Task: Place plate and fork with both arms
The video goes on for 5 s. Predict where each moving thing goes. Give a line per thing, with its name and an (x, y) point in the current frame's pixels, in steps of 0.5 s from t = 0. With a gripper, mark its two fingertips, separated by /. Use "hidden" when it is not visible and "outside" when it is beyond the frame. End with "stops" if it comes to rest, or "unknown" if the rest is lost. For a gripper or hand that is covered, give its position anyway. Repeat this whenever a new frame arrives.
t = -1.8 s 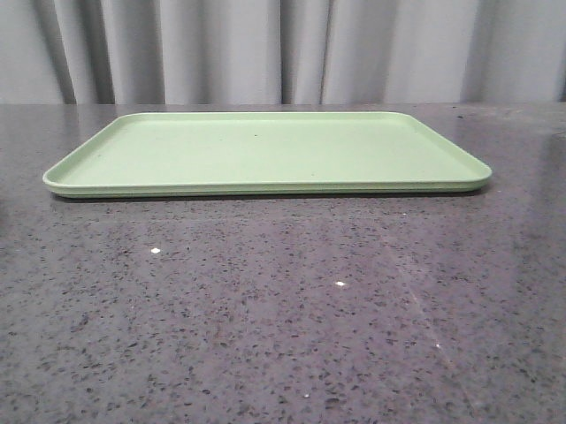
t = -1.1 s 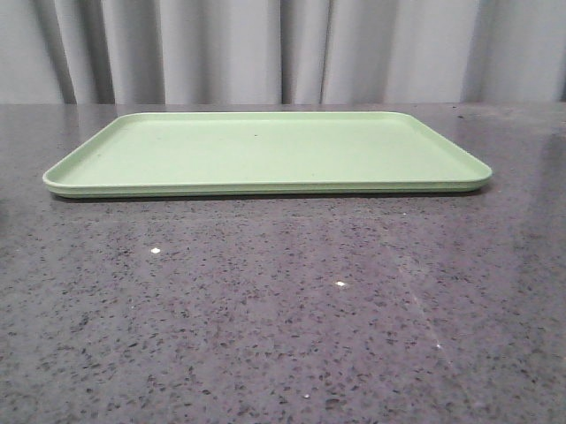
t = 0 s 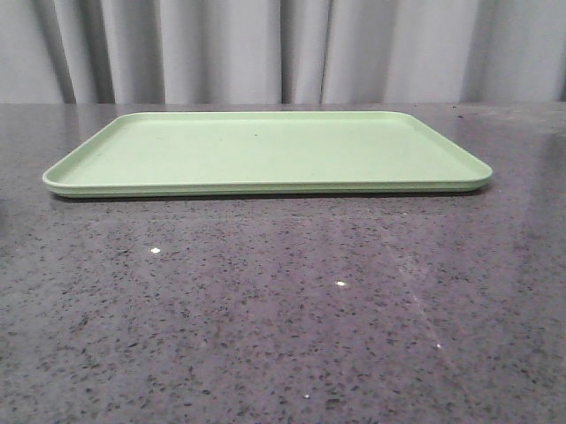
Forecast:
pale pink plate: hidden hidden hidden hidden hidden hidden hidden hidden hidden (2, 195) (11, 113)

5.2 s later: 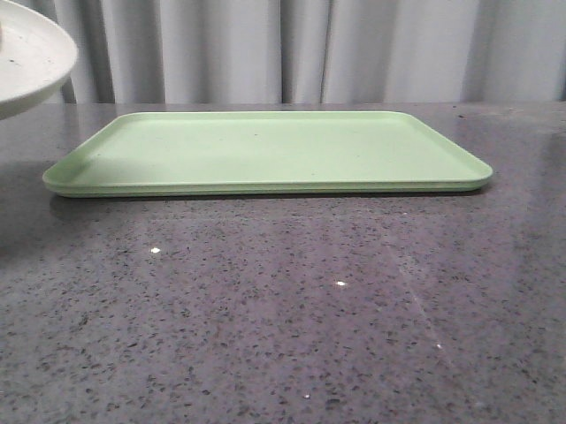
pale pink plate: (18, 58) (115, 68) (244, 114) (238, 135) (241, 142) stops
yellow plastic fork: hidden (157, 72) (276, 114) (269, 134) (270, 139) stops
light blue spoon: hidden (119, 68) (245, 112) (240, 134) stops
robot's left gripper: outside outside (140, 103)/(142, 102) (142, 130)/(144, 129) (131, 136)/(158, 122) (24, 43)/(58, 30) outside outside outside stops
robot's right gripper: outside outside outside outside outside outside outside (306, 5)/(357, 8) (267, 99)/(312, 98) (256, 137)/(300, 135) (267, 142)/(283, 142)

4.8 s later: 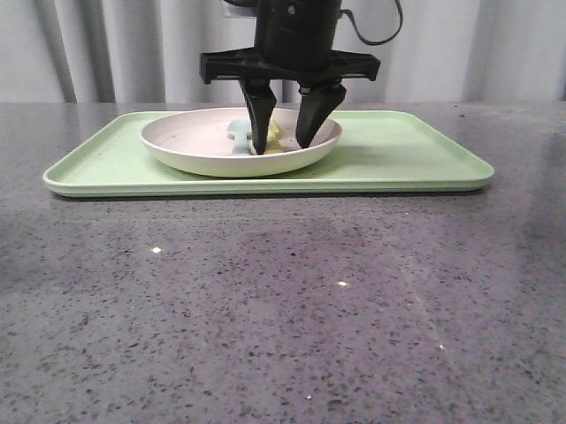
yellow plastic fork: (272, 139) (277, 134) (299, 70) (407, 54) (413, 90) (399, 129) (399, 146) (402, 154) stops
robot's right gripper: (259, 140)/(295, 138) (271, 142)/(279, 142) (293, 72)/(301, 72) (403, 35)/(412, 35) (405, 100)/(414, 100) (387, 137)/(396, 137) (373, 137)/(408, 137) (395, 60)/(433, 63) outside/(545, 2) outside outside

